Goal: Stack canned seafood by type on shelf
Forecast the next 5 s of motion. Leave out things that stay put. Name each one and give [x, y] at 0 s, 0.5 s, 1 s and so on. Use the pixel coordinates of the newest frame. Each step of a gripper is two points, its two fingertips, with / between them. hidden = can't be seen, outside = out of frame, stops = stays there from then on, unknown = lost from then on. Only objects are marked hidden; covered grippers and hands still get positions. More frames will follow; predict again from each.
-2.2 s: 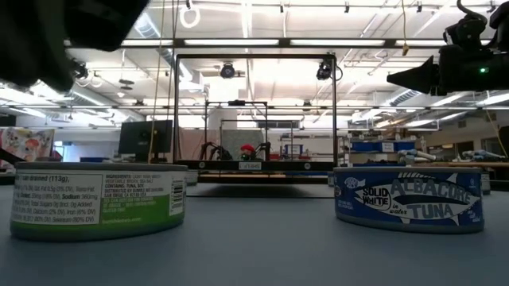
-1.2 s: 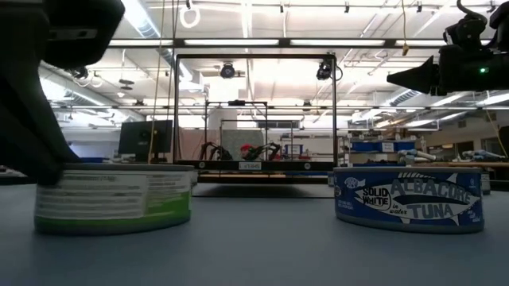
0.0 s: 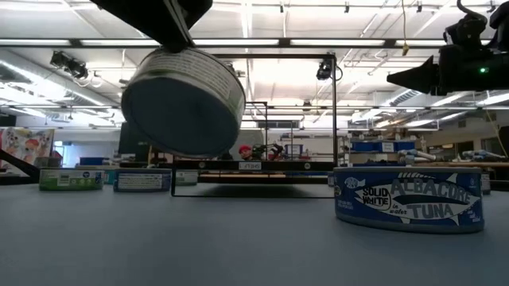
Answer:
green-label tuna can: [184, 102] [184, 102] [184, 102] [184, 102] [187, 100] [192, 99] [196, 97] [214, 68] [247, 0] [274, 4] [294, 32]
robot's left gripper: [184, 46]/[184, 46] [183, 45]/[183, 45] [184, 45]/[184, 45] [184, 45]/[184, 45] [183, 46]/[183, 46] [185, 47]/[185, 47] [198, 42]/[198, 42] outside outside outside outside
robot's right gripper: [386, 78]/[386, 79] [388, 64]/[388, 65] [398, 61]/[398, 61] [395, 22]/[394, 22] [337, 27]/[326, 32] [221, 83]/[234, 57] [193, 105]/[211, 79] [208, 63]/[217, 46] outside outside [296, 34]/[292, 26]

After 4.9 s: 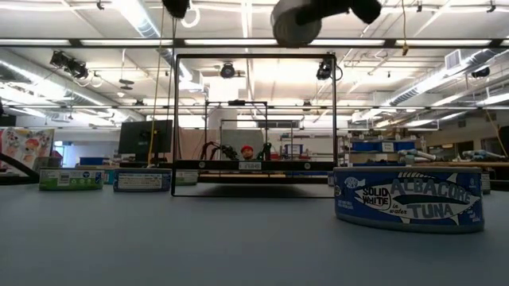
green-label tuna can: [296, 21] [285, 78] [281, 121] [278, 149] [278, 153] [280, 160] stops
robot's left gripper: outside [227, 25]/[227, 25] [229, 29]/[229, 29] [229, 31]/[229, 31] [229, 32]/[229, 32] [228, 32]/[228, 32] [229, 35]/[229, 34] [232, 43]/[232, 43] [231, 44]/[231, 43] [229, 47]/[229, 47] [233, 23]/[233, 22]
robot's right gripper: [298, 24]/[294, 15] [285, 78]/[283, 72] [279, 128]/[277, 121] [278, 145]/[275, 138] [281, 151]/[278, 142] [279, 150]/[277, 141] [294, 137]/[294, 136] [294, 154]/[293, 154] [291, 151]/[291, 150] [297, 129]/[297, 129] [326, 110]/[326, 110]

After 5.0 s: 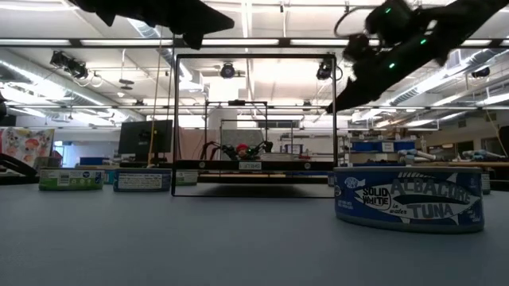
teal-label seafood can: hidden hidden hidden hidden hidden [507, 191] [503, 172] [501, 174] [504, 190] stops
robot's left gripper: [233, 23]/[233, 22] outside outside outside outside outside outside outside outside outside outside
robot's right gripper: [326, 110]/[326, 110] [371, 97]/[371, 97] outside outside outside outside [507, 182]/[503, 182] [499, 178]/[499, 178] [498, 155]/[494, 156] [482, 171]/[474, 172] [485, 170]/[471, 172]

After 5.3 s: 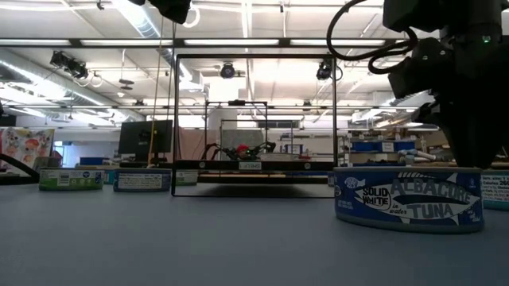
teal-label seafood can: [504, 190] [485, 180] [465, 171] [442, 159] [425, 149] hidden hidden hidden [392, 133] [351, 128] [310, 123]
robot's right gripper: [489, 169]/[471, 172] [491, 182]/[484, 182] [471, 170]/[471, 170] [431, 121]/[431, 121] [410, 112]/[410, 112] [441, 126]/[434, 128] [448, 189]/[433, 179] [442, 172]/[441, 172] [408, 121]/[408, 121] [344, 107]/[344, 107] [316, 100]/[316, 100]

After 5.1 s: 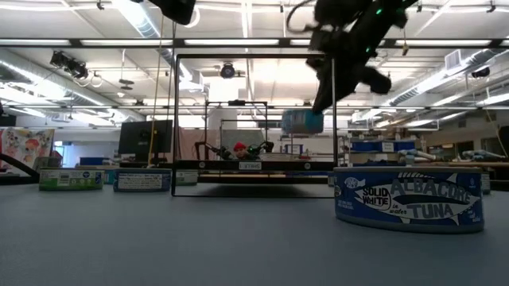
teal-label seafood can: [302, 122] [291, 142] [283, 148] [281, 154] stops
robot's right gripper: [314, 112]/[314, 112] [300, 130]/[300, 130] [294, 139]/[294, 139] [291, 146]/[291, 146] [291, 144]/[285, 140] [296, 80]/[293, 78] [334, 14]/[334, 14] [351, 25]/[351, 25] [350, 38]/[347, 43] [350, 35]/[348, 38] [350, 35]/[348, 38]

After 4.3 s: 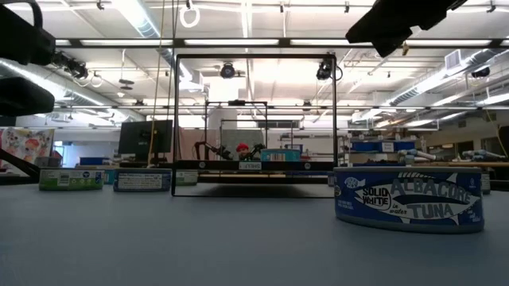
dark blue tuna can: hidden hidden hidden hidden hidden hidden [8, 188] [46, 189] stops
robot's left gripper: outside outside outside outside outside outside outside [85, 145]/[85, 145] [21, 120]/[1, 120] [23, 125]/outside [17, 154]/outside

